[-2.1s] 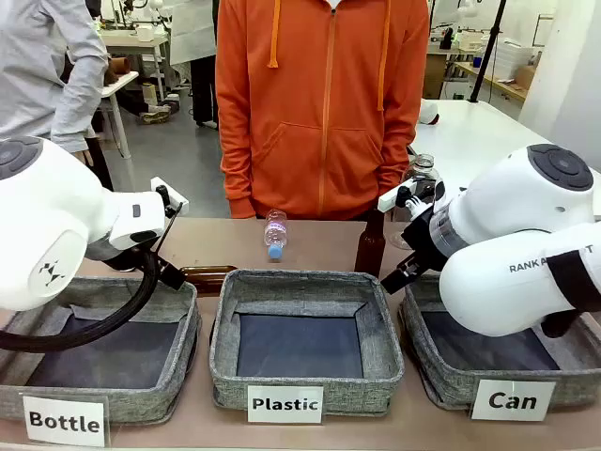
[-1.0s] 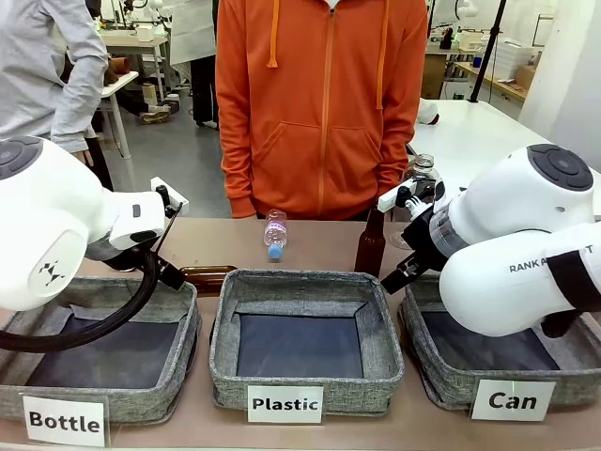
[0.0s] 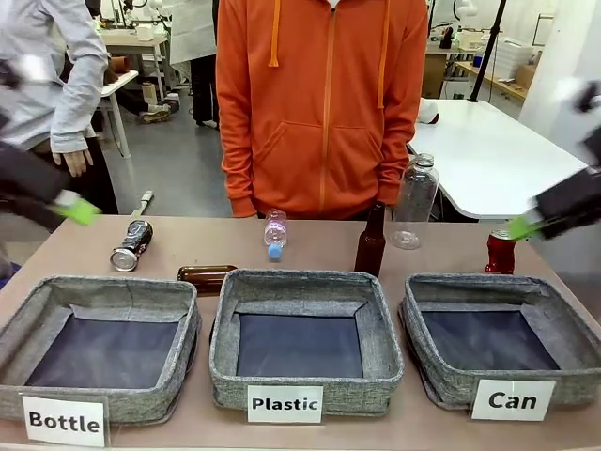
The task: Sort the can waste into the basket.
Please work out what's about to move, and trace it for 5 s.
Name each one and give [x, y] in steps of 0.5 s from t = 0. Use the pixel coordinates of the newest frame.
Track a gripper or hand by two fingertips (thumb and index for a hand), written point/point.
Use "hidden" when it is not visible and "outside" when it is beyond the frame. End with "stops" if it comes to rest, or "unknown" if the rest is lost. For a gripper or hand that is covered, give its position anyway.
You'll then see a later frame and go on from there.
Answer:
large clear plastic bottle: [414, 202] [414, 202] [414, 202] [414, 202] [381, 181] [325, 165] [318, 237] [314, 310] [306, 346] stops
hand on the left: [254, 228]/[246, 240] [254, 228]/[246, 240] [254, 228]/[246, 240] [254, 228]/[246, 240] [253, 226]/[245, 238] [248, 225]/[240, 236] [241, 221]/[234, 232] [246, 220]/[239, 232] [259, 220]/[252, 232] [263, 221]/[255, 232] [250, 224]/[242, 235]
hand on the right: [380, 223]/[388, 232] [380, 218]/[388, 228] [377, 205]/[388, 218] [390, 186]/[438, 216] [371, 158]/[383, 199] [337, 136]/[302, 175] [329, 209]/[291, 245] [322, 220]/[290, 242] [331, 193]/[316, 205] [363, 206]/[369, 217] [376, 220]/[384, 230]
robot's left gripper: [100, 222]/[68, 224] outside outside outside stops
robot's right gripper: [530, 238]/[499, 235] outside outside outside outside [590, 255]/[571, 250] [582, 263]/[567, 262] [543, 264]/[533, 278] [532, 258]/[524, 271] [523, 259]/[516, 271] [513, 254]/[507, 264]

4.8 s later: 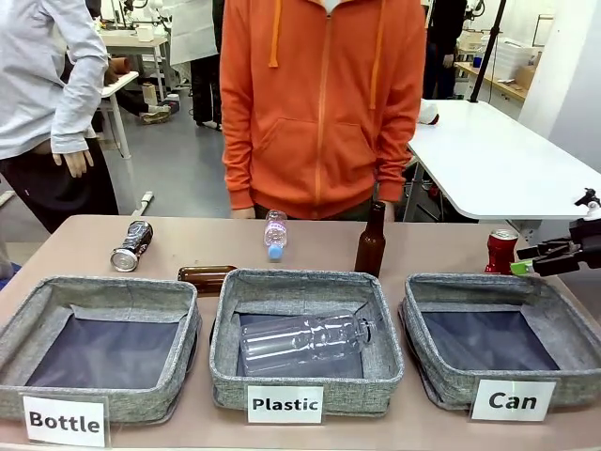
crushed red can: [501, 254] [501, 254] [501, 254] [501, 254] [500, 253] [500, 252] [518, 260] [542, 271] [535, 308] [519, 305] [486, 312]
brown glass bottle: [371, 244] [371, 244] [371, 244] [371, 244] [371, 244] [371, 244] [362, 219] [351, 187] [317, 163] [243, 196] [151, 261]
hand on the left: [253, 223]/[245, 234] [245, 225]/[238, 236] [238, 228]/[231, 238] [231, 230]/[224, 241] [238, 228]/[231, 239] [246, 226]/[238, 237] [268, 209]/[263, 222] [294, 189]/[292, 205] [319, 149]/[309, 187] [258, 183]/[232, 213] [176, 245]/[135, 263]
hand on the right: [378, 220]/[386, 230] [372, 220]/[380, 231] [367, 221]/[374, 231] [361, 222]/[368, 231] [358, 219]/[380, 238] [356, 216]/[392, 245] [351, 197]/[370, 225] [346, 175]/[340, 198] [332, 157]/[323, 178] [356, 198]/[357, 212] [369, 220]/[376, 231]
robot's right gripper: [517, 257]/[511, 268] [510, 248]/[503, 257] [504, 249]/[496, 259] [501, 245]/[492, 256] [489, 248]/[486, 252] [486, 250]/[485, 252] [503, 225]/[500, 229] [525, 243]/[528, 249] [513, 311]/[520, 321] [506, 286]/[523, 318] [501, 286]/[514, 313]

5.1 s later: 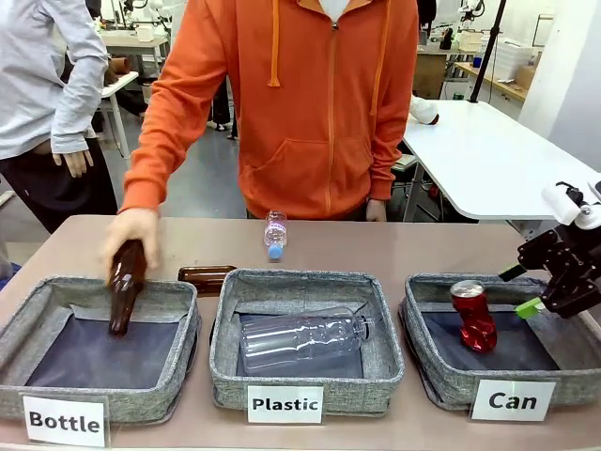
crushed red can: [474, 317] [457, 315] [450, 314] stops
brown glass bottle: [127, 283] [114, 324] [105, 340] [83, 343] stops
small water bottle with blue cap: [275, 234] [275, 234] [275, 234] [275, 234] [275, 234] [275, 234] [275, 234] [275, 234] [283, 229] [280, 212] [285, 278]
hand on the left: [153, 266]/[110, 281] [134, 295]/[90, 312] [178, 232]/[157, 240] outside outside outside outside [280, 198]/[272, 214] [294, 210]/[280, 238] [276, 197]/[271, 237] [279, 237]/[258, 279]
hand on the right: [368, 219]/[376, 229] [365, 218]/[374, 228] [360, 223]/[368, 232] [349, 224]/[358, 234] [349, 225]/[358, 235] [353, 225]/[361, 235] [356, 225]/[364, 235] [365, 228]/[374, 237] [370, 228]/[379, 238] stops
robot's left gripper: outside outside outside outside outside outside outside outside [101, 175]/[78, 203] [113, 213]/[74, 215] [114, 218]/[76, 221]
robot's right gripper: [502, 282]/[515, 312] [507, 262]/[518, 285] [529, 232]/[550, 221] [531, 232]/[549, 209] [522, 247]/[531, 218] stops

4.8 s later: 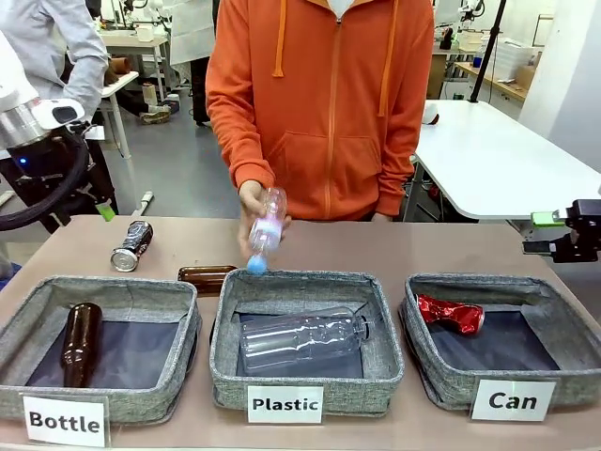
large clear plastic bottle: [304, 340] [304, 338] [302, 324] stops
small water bottle with blue cap: [267, 228] [312, 351] [332, 355] stops
crushed black can: [132, 245] [132, 245] [132, 245] [132, 245] [132, 245] [130, 241] [63, 229] [36, 240] [57, 243] [135, 246] [232, 250]
brown glass bottle: [214, 280] [214, 280] [214, 280] [214, 280] [214, 280] [214, 280] [214, 280] [214, 280] [228, 262] [245, 223] [215, 241]
hand on the left: [263, 213]/[249, 256] [302, 272]/[271, 314] [298, 222]/[292, 239] outside outside outside [246, 220]/[236, 231] [230, 262]/[218, 271] [230, 256]/[223, 275] [236, 218]/[239, 239] [213, 230]/[203, 251]
hand on the right: [372, 228]/[379, 238] [372, 226]/[380, 236] [369, 228]/[377, 238] [357, 227]/[366, 237] [351, 226]/[360, 236] [353, 227]/[361, 237] [355, 227]/[364, 237] [362, 227]/[371, 236] stops
robot's left gripper: [109, 219]/[70, 223] [129, 224]/[93, 227] [141, 236]/[106, 241] [145, 261]/[130, 261] [138, 256]/[135, 256] [141, 253]/[126, 252] [78, 234]/[63, 229] [36, 270]/[24, 263] [54, 273]/[44, 264] [137, 267]/[133, 252] [235, 268]/[234, 252]
robot's right gripper: [522, 248]/[531, 219] [522, 248]/[531, 219] [522, 248]/[531, 219] [522, 248]/[531, 219] [522, 248]/[531, 219] [522, 248]/[531, 219] [522, 248]/[531, 219] [522, 248]/[531, 219] [522, 248]/[531, 219] [557, 228]/[569, 196] outside

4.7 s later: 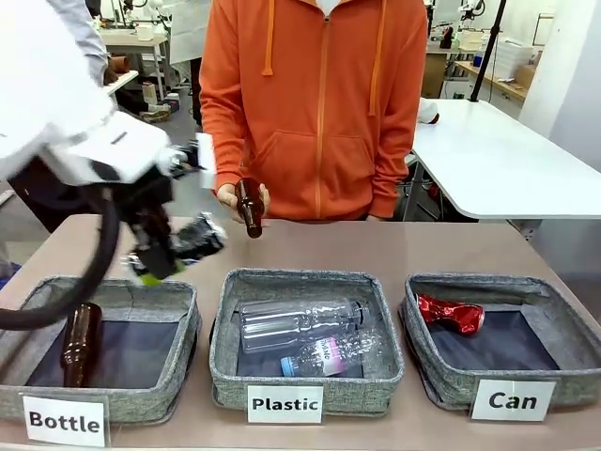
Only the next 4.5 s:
crushed black can: [175, 249] [269, 250] [364, 251] [438, 275] [460, 262] [480, 269] [486, 294] [471, 349] stops
brown glass bottle: [250, 206] [192, 264] [134, 322] [131, 342] [153, 340] stops
hand on the left: [236, 205]/[242, 223] [199, 247]/[177, 270] [161, 289]/[113, 318] [147, 303]/[106, 335] [200, 235]/[185, 252] outside outside outside outside [227, 227]/[220, 238]
hand on the right: [366, 229]/[375, 239] [366, 228]/[375, 237] [366, 226]/[375, 236] outside outside outside outside outside outside [352, 225]/[361, 236]
robot's left gripper: [181, 274]/[180, 258] [272, 261]/[270, 245] [362, 276]/[362, 258] [438, 311]/[439, 289] [458, 293]/[458, 272] [495, 277]/[495, 257] [489, 313]/[486, 281] [494, 309]/[489, 266] [423, 281]/[412, 247] [216, 208]/[203, 209]
robot's right gripper: outside outside outside outside outside outside outside outside outside [517, 232]/[537, 190]

